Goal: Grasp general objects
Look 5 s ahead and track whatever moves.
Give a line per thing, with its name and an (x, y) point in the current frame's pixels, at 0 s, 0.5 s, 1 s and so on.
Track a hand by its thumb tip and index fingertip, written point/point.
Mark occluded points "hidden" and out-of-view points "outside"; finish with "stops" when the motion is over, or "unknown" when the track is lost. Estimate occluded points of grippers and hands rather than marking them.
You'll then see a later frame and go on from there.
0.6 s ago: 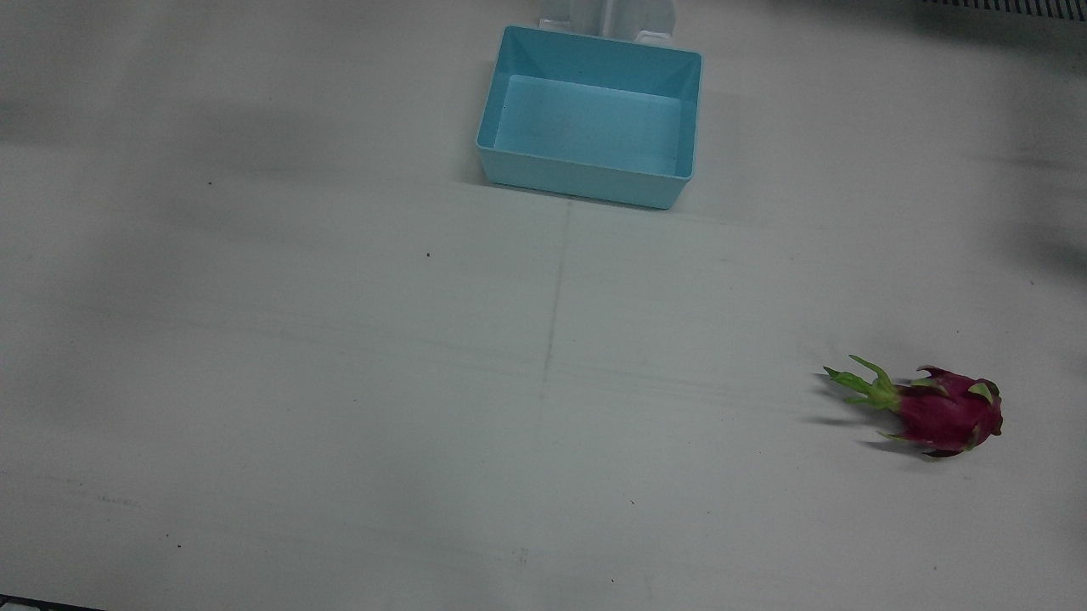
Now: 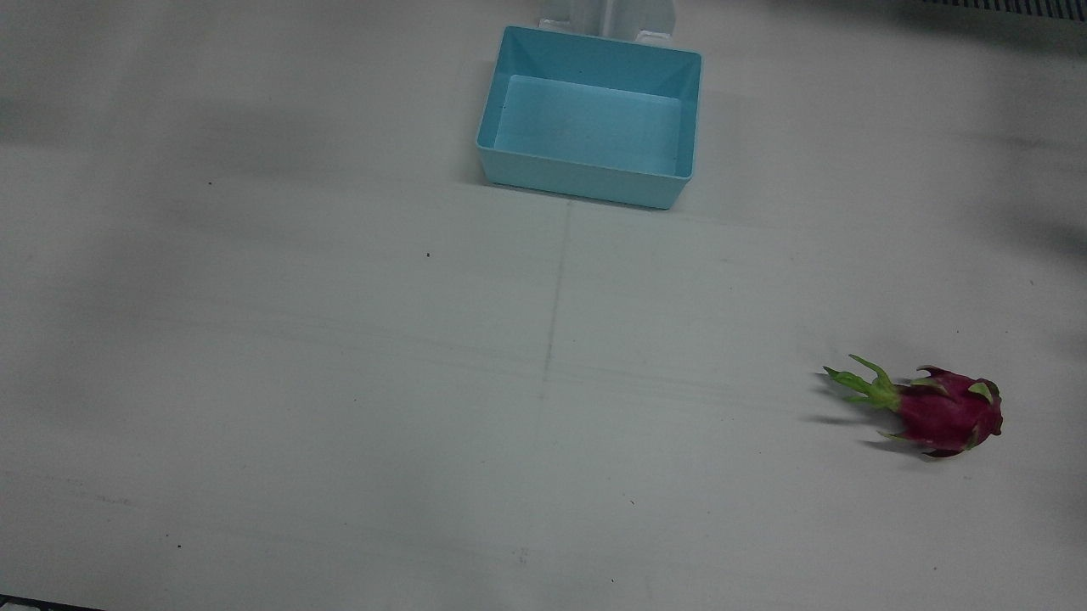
white five-fingered robot hand: outside outside outside outside outside (1061, 347)/(991, 404) (996, 367)/(929, 435) (951, 379)/(888, 452) (946, 377)/(886, 445) (944, 374)/(893, 436) (943, 371)/(906, 425)

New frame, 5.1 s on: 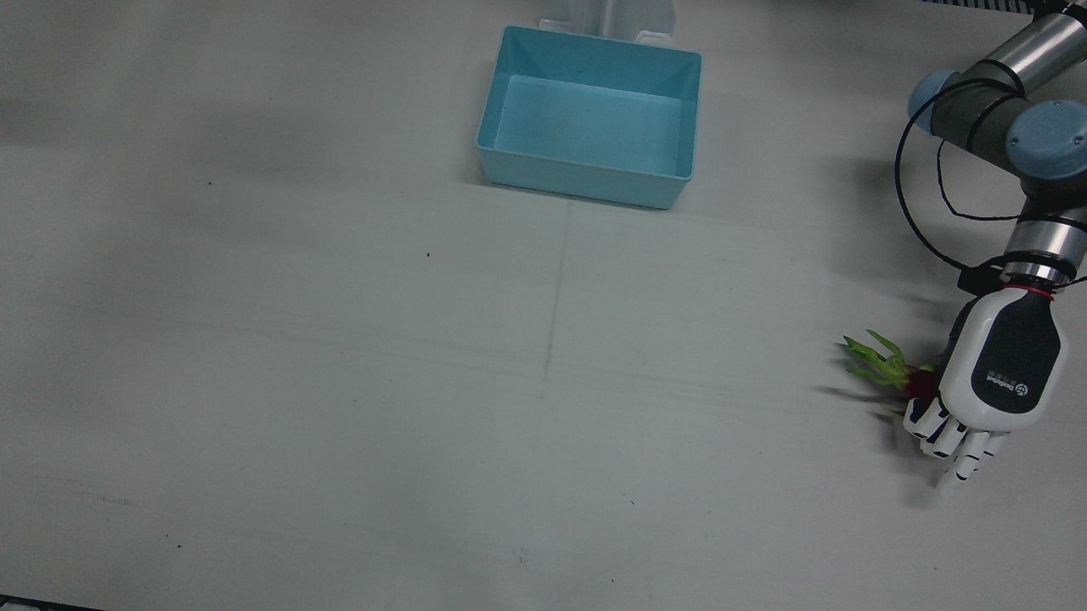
dragon fruit: (938, 392) (935, 382) (933, 372) (846, 286) (745, 188) (664, 84) (620, 47) (611, 71) (601, 95) (598, 104) (598, 104)
white five-fingered robot hand: (943, 370)/(909, 423) (939, 359)/(908, 407) (936, 348)/(907, 391) (853, 263)/(817, 300) (757, 166)/(712, 197) (679, 63)/(630, 80) (649, 41)/(599, 47) (663, 93)/(615, 91) (677, 145)/(632, 135) outside outside

